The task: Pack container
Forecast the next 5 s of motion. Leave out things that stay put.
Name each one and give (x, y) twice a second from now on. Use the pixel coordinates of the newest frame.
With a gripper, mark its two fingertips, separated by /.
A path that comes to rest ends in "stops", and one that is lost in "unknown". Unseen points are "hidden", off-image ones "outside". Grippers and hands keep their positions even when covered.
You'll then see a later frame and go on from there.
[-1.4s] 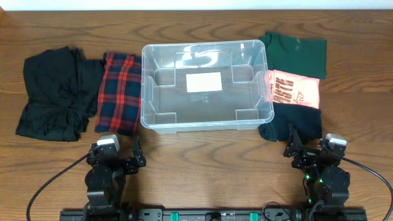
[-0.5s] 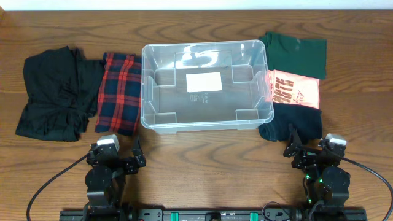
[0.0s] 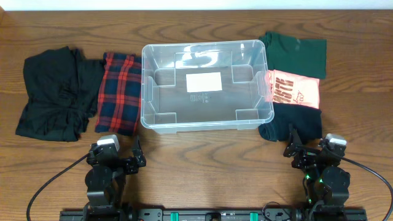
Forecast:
black garment: (58, 94) (58, 94) (58, 94) (58, 94) (58, 94) (59, 94) (60, 93) (60, 92) (62, 90) (38, 88) (89, 71)
robot's left gripper: (106, 142)/(137, 138) (105, 140)/(136, 136) (72, 115)/(109, 105) (32, 92)/(73, 74) outside/(12, 92) outside (23, 154)/(27, 128) (38, 135)/(44, 113) (47, 118)/(47, 117) (12, 90)/(13, 89) (67, 38)/(69, 38)

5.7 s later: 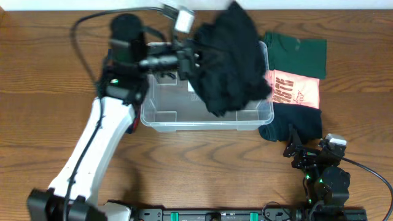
black garment: (230, 63) (206, 82) (201, 81) (197, 83) stops
red plaid garment: (122, 90) (122, 90) (122, 90) (122, 90) (122, 90) (122, 90) (122, 88) (120, 74) (156, 41) (236, 42) (235, 46)
robot's left gripper: (222, 51)/(222, 52) (199, 65)/(199, 65) (181, 64)/(189, 60) (114, 53)/(124, 43) (82, 82)/(105, 68) (91, 100)/(111, 87) (112, 96)/(115, 93) (87, 75)/(87, 74) (143, 34)/(144, 34) (212, 37)/(213, 37) (220, 39)/(221, 39)

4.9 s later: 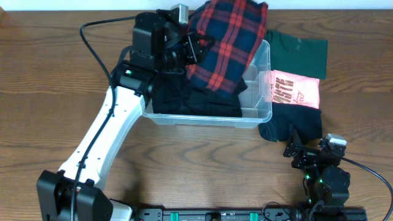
red plaid garment: (226, 45) (274, 48) (270, 68) (247, 72) (229, 71) (228, 71) (228, 72) (227, 77) (228, 82) stops
robot's left gripper: (212, 39)/(213, 39) (259, 44)/(260, 44) (257, 65)/(259, 65) (219, 80)/(220, 79) (210, 78)/(211, 77) (202, 50)/(221, 45) (207, 43)/(222, 42) (210, 66)/(222, 64) (176, 40)/(203, 37) (60, 75)/(85, 54) (52, 102)/(75, 78)
robot's right gripper: (295, 130)/(325, 138) (295, 130)/(325, 138) (295, 130)/(325, 138) (295, 130)/(325, 138) (295, 130)/(325, 138) (295, 130)/(325, 138) (295, 130)/(325, 138) (295, 130)/(325, 138) (295, 130)/(325, 138) (295, 130)/(325, 138) (299, 114)/(328, 120)

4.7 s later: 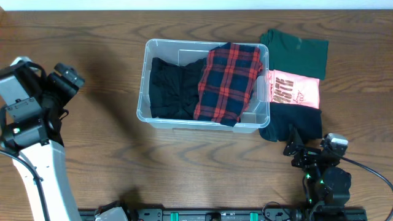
green garment: (297, 55) (297, 55) (297, 55) (297, 55) (297, 55) (305, 47) (320, 34) (278, 13) (171, 48) (181, 57) (197, 68)
robot's left gripper: (49, 92)/(72, 68) (53, 103)/(76, 79) stops
robot's right gripper: (295, 128)/(324, 136) (301, 100)/(333, 107) (324, 46)/(356, 57) (329, 36)/(355, 49) (322, 58)/(335, 72) (309, 61)/(314, 66) (331, 24)/(331, 24) outside (170, 14)/(170, 14) (198, 33)/(198, 33) (167, 29)/(167, 29)

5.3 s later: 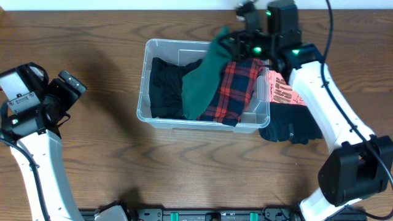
green garment: (205, 79) (193, 68) (165, 58) (196, 71) (196, 71) (196, 71) (196, 71) (196, 71) (196, 71) (196, 71) (193, 77)
pink printed shirt: (294, 89) (294, 89) (294, 89) (294, 89) (294, 89) (294, 89) (299, 69) (304, 48) (297, 26) (199, 37) (182, 69)
robot's right gripper: (220, 40)/(220, 40) (200, 27)/(200, 27) (182, 44)/(182, 44) (225, 65)/(236, 60) (272, 42)/(300, 41) (312, 77)/(335, 88) (301, 92)/(314, 98) (303, 82)/(303, 82) (305, 28)/(305, 28) (208, 31)/(208, 31) (189, 73)/(189, 73)

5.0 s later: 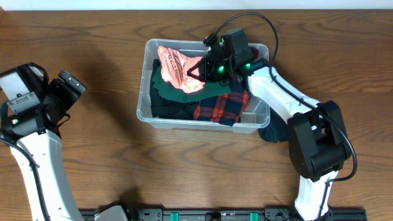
navy garment: (291, 123) (291, 123) (291, 123) (291, 123) (290, 123) (279, 116) (245, 78) (217, 51) (215, 65) stops
robot's right gripper: (189, 73)/(189, 73) (189, 64)/(204, 62) (303, 50)/(323, 60) (307, 100)/(323, 113) (304, 113)/(318, 122) (302, 109)/(303, 109) (314, 34)/(314, 34) (234, 34)/(235, 34) (234, 57)/(234, 57) (232, 47)/(250, 51) (199, 37)/(203, 36)

